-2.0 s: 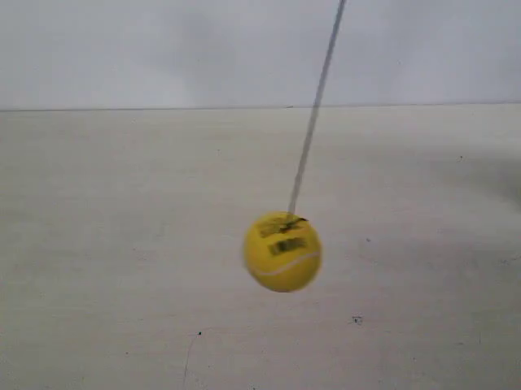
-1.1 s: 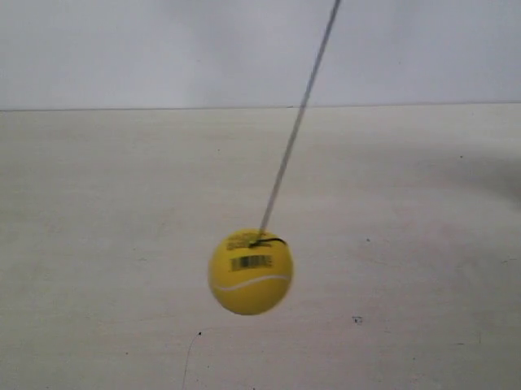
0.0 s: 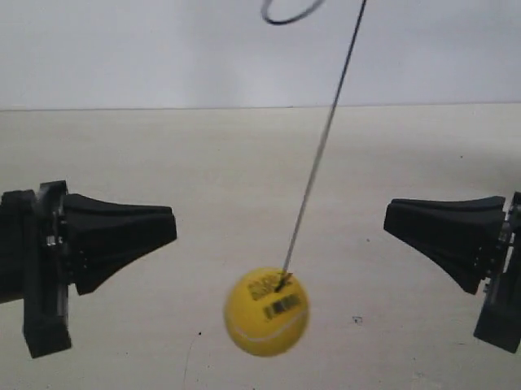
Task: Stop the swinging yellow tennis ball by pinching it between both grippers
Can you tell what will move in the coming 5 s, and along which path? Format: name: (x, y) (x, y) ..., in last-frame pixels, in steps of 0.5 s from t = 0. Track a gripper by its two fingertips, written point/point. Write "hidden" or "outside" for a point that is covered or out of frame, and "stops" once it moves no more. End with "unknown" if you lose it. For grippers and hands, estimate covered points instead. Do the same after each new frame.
yellow tennis ball: (266, 312) (368, 330) (346, 333) (296, 304) (405, 235) (348, 203) (323, 277) (356, 328) (322, 270) (317, 256) (398, 247)
robot's left gripper: (176, 222)/(177, 225) (242, 273)/(243, 277) (243, 259)/(244, 263) (247, 282)/(248, 286) (252, 304)/(253, 309) (252, 302)/(252, 307) (261, 309)/(262, 314) (313, 355)/(314, 362) (309, 285)/(311, 290) (294, 262)/(296, 266) (290, 258)/(292, 261)
robot's right gripper: (384, 214)/(384, 214) (337, 257)/(337, 257) (334, 258)/(334, 258) (318, 257)/(318, 257) (342, 248)/(342, 248) (363, 238)/(363, 238) (348, 240)/(348, 240) (339, 260)/(339, 260) (350, 253)/(350, 253) (349, 256)/(349, 256) (334, 269)/(334, 269)

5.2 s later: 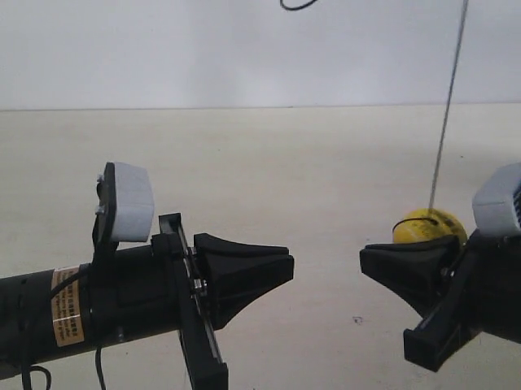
yellow tennis ball: (430, 244) (371, 216) (355, 227) (389, 236) (387, 267) (354, 306) (344, 298) (339, 295) (335, 307) (327, 321) (321, 336)
robot's left gripper: (291, 260)/(293, 264) (290, 272)/(293, 276) (301, 271)/(303, 275) (294, 285)/(296, 290) (293, 280)/(295, 284) (294, 280)/(296, 284) (295, 284)/(297, 288) (296, 288)/(298, 293) (300, 277)/(302, 282) (293, 286)/(295, 290) (293, 284)/(295, 289)
robot's right gripper: (360, 258)/(360, 258) (368, 254)/(368, 254) (334, 272)/(334, 272) (353, 263)/(353, 263) (395, 260)/(395, 260) (354, 258)/(354, 258) (372, 264)/(372, 264) (385, 260)/(385, 260) (365, 287)/(365, 287) (360, 294)/(360, 294) (354, 308)/(354, 308)

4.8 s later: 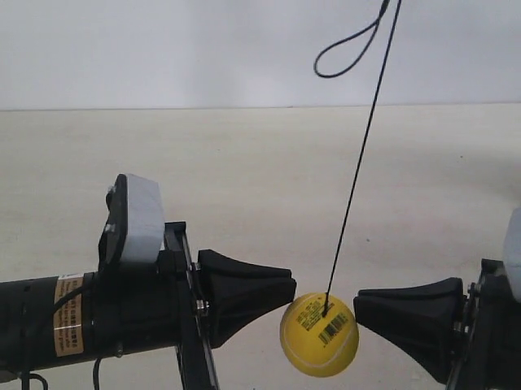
yellow tennis ball: (319, 335) (324, 338) (330, 340) (322, 334) (339, 300) (378, 277) (355, 276) (331, 305) (329, 309) (328, 318) (327, 322)
robot's left gripper: (293, 283)/(295, 288) (288, 295)/(290, 300) (275, 312)/(277, 317) (286, 318)/(288, 323) (287, 295)/(289, 300) (288, 300)/(290, 305) (290, 306)/(292, 311) (298, 309)/(300, 313) (299, 311)/(300, 315) (294, 305)/(296, 310) (297, 300)/(298, 304)
robot's right gripper: (354, 305)/(354, 305) (356, 309)/(356, 309) (357, 310)/(357, 310) (354, 312)/(354, 312) (350, 316)/(350, 316) (369, 309)/(369, 309) (372, 309)/(372, 309) (358, 310)/(358, 310) (356, 312)/(356, 312) (361, 312)/(361, 312) (362, 312)/(362, 312)

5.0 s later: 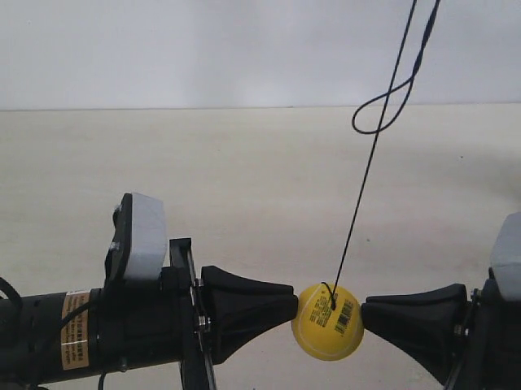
yellow tennis ball: (327, 322) (328, 324) (338, 328) (370, 329) (343, 330) (344, 338) (352, 348) (365, 357) (378, 366) (357, 354) (351, 349)
robot's left gripper: (297, 300)/(298, 304) (298, 306)/(300, 310) (296, 311)/(298, 316) (263, 263)/(265, 266) (114, 161)/(117, 164) outside outside stops
robot's right gripper: (362, 312)/(362, 312) (362, 312)/(362, 312) (362, 313)/(362, 313) (426, 246)/(426, 246) outside outside outside stops

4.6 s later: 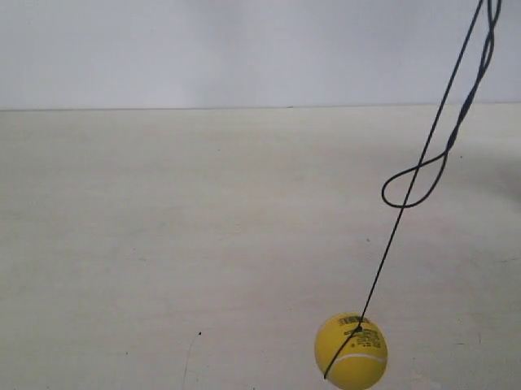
yellow tennis ball: (351, 351) (351, 348) (350, 345) (363, 355) (364, 368) (372, 369) (375, 379) (364, 375) (362, 376) (361, 386) (374, 382)

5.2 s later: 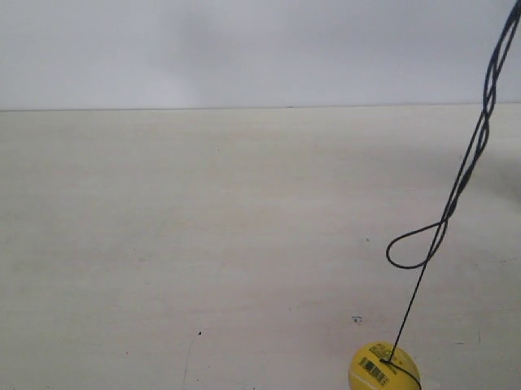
yellow tennis ball: (384, 378) (370, 379) (379, 385) (370, 386) (373, 383) (365, 379) (372, 381) (367, 379) (358, 375) (372, 382) (383, 388)

